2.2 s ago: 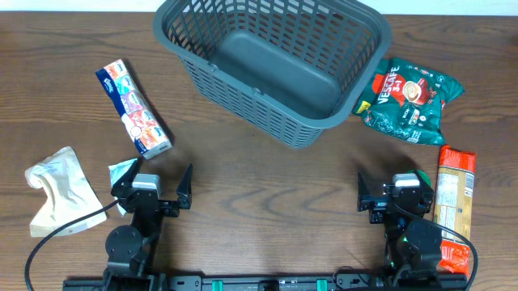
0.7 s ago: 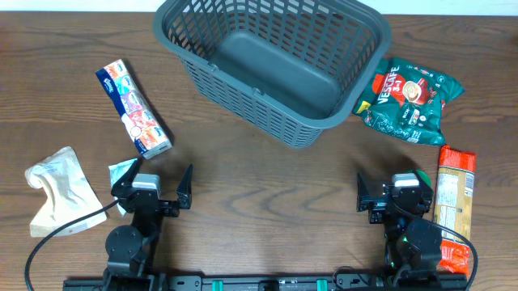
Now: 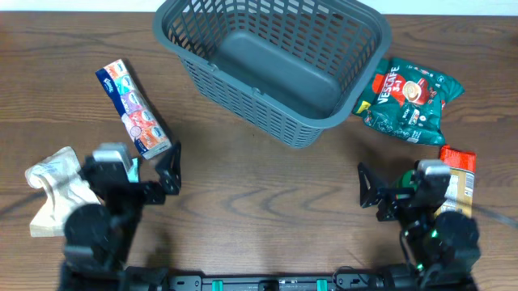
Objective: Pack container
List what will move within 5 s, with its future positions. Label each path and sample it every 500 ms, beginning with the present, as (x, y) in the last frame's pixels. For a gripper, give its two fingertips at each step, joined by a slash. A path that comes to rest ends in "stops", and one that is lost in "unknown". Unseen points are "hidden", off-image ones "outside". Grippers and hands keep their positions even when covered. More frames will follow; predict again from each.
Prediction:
grey plastic basket: (273, 58) (273, 58) (273, 58) (273, 58) (270, 57) (267, 55) (258, 55) (247, 56) (242, 56) (238, 56) (236, 57)
robot's left gripper: (121, 144)/(169, 143) (125, 102)/(178, 99) (144, 91)/(171, 90) (178, 63)/(178, 63) (190, 43)/(190, 43) (195, 46)/(195, 46) (201, 61)/(202, 61) (202, 76)/(202, 76) (201, 81)/(202, 81) (200, 85)/(201, 86) (199, 87)/(201, 88)
robot's right gripper: (366, 165)/(411, 164) (357, 151)/(402, 153) (364, 145)/(364, 145) (343, 141)/(343, 141) (314, 146)/(314, 146) (313, 144)/(313, 144) (329, 128)/(329, 128) (332, 120)/(332, 120) (334, 116)/(334, 116) (335, 116)/(335, 116) (339, 114)/(339, 114)

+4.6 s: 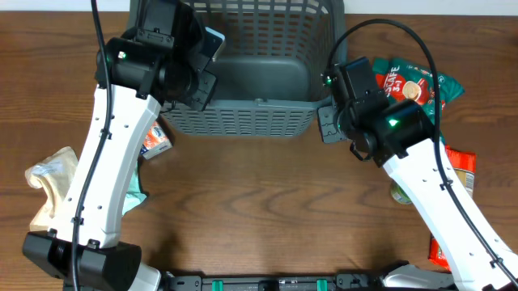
grey plastic basket: (237, 56) (236, 57) (236, 57) (236, 57) (236, 57) (236, 57) (236, 57) (238, 58) (244, 59) (248, 59) (253, 60)
robot's left gripper: (200, 87)/(201, 87) (192, 78)/(208, 85) (166, 53)/(206, 69) (65, 76)/(126, 75) (32, 103)/(91, 88) (34, 105)/(92, 91) stops
robot's right gripper: (336, 115)/(336, 115) (338, 117)/(339, 116) (322, 148)/(349, 143) (365, 46)/(365, 46) (313, 40)/(313, 40) (339, 41)/(339, 41) (338, 40)/(338, 40) (330, 45)/(330, 45) (323, 53)/(323, 53) (332, 52)/(332, 52) (340, 50)/(340, 50)

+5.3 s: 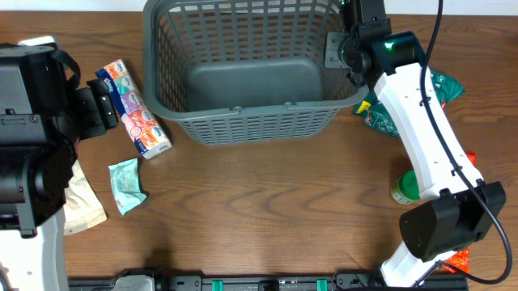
grey plastic basket: (255, 60) (259, 60) (263, 60) (265, 61) (265, 61) (263, 61) (259, 61) (254, 61) (249, 62) stops
robot's left gripper: (35, 108)/(93, 94) (35, 108)/(93, 94) (84, 103)/(121, 96) (157, 68)/(181, 71) (182, 79)/(189, 80) (173, 74)/(176, 75) (163, 65)/(167, 66) (157, 59)/(160, 60) (146, 58)/(149, 59) (151, 54)/(184, 66) (38, 89)/(104, 84)
robot's right gripper: (340, 49)/(344, 49) (302, 45)/(344, 40) (355, 24)/(360, 23) (408, 48)/(408, 48) (405, 50)/(405, 50) (405, 50)/(405, 50) (405, 51)/(405, 51) (405, 51)/(405, 51) (405, 51)/(405, 51) (393, 49)/(417, 53) (443, 41)/(491, 66)

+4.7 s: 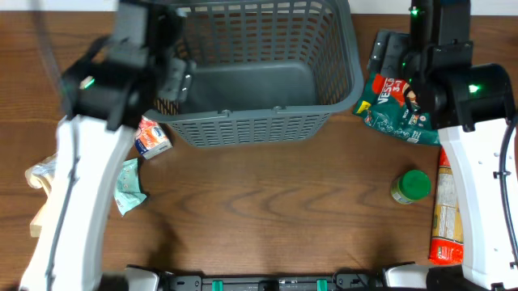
green Nescafe coffee bag: (407, 100) (407, 100) (407, 100) (404, 98) (404, 96) (400, 92) (346, 81) (292, 71) (266, 73) (269, 82) (269, 82)
robot's left gripper: (122, 56)/(171, 70) (28, 104)/(90, 91) (34, 109)/(89, 93) (35, 109)/(90, 93) (36, 111)/(90, 95) (36, 111)/(90, 95) (36, 112)/(90, 96) (37, 113)/(91, 97) (37, 114)/(91, 98) (39, 118)/(92, 100) (61, 105)/(102, 75)
robot's right gripper: (384, 44)/(436, 53) (488, 47)/outside (442, 94)/(472, 116) (416, 109)/(440, 128) (414, 110)/(414, 111) (455, 83)/(456, 84) outside (299, 36)/(300, 35) (275, 82)/(283, 63) (275, 73)/(301, 39) (414, 31)/(471, 35)

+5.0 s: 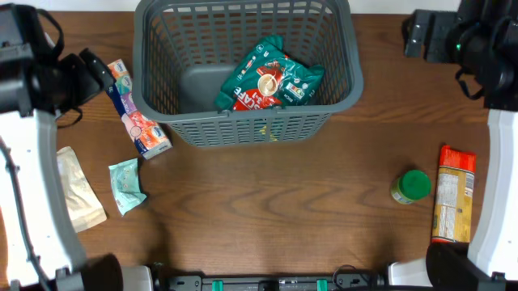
colourful Kleenex tissue multipack: (134, 109) (134, 109) (134, 109) (134, 109) (129, 112) (108, 76) (97, 52) (194, 52) (235, 76) (232, 97) (230, 101)
robot's left gripper: (61, 105)/(102, 75) (89, 104)/(123, 80) (107, 121)/(140, 103) (110, 125)/(143, 107) (129, 123)/(132, 121) (106, 84)/(111, 81) (93, 38)/(100, 38) (216, 42)/(219, 48) (228, 63)/(234, 78) (219, 59)/(232, 85) (96, 83)/(145, 107)
robot's right gripper: (414, 31)/(471, 35) (432, 42)/(486, 53) (432, 42)/(486, 52) (431, 44)/(485, 54) (431, 44)/(485, 54) (431, 45)/(485, 56) (431, 45)/(485, 56) (450, 49)/(504, 66) (472, 61)/outside stops

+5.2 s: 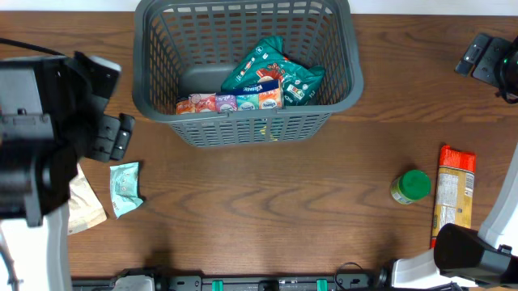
small light teal packet: (125, 189) (125, 189) (125, 189) (126, 189) (124, 182) (109, 140) (104, 83) (193, 59) (205, 80) stops
robot's left gripper: (64, 108)/(117, 123) (92, 161)/(133, 170) (96, 172)/(134, 178) (109, 174)/(143, 179) (128, 177)/(132, 177) (112, 155)/(113, 155) (98, 46)/(100, 46) (208, 27)/(210, 29) (213, 58)/(227, 75) (142, 20)/(181, 43) (15, 94)/(62, 80)
robot's right gripper: (472, 61)/outside (472, 61)/outside (472, 62)/outside (472, 62)/outside (472, 62)/outside (472, 62)/outside (472, 62)/outside (472, 62)/outside (470, 67)/outside (469, 60)/outside (473, 105)/outside

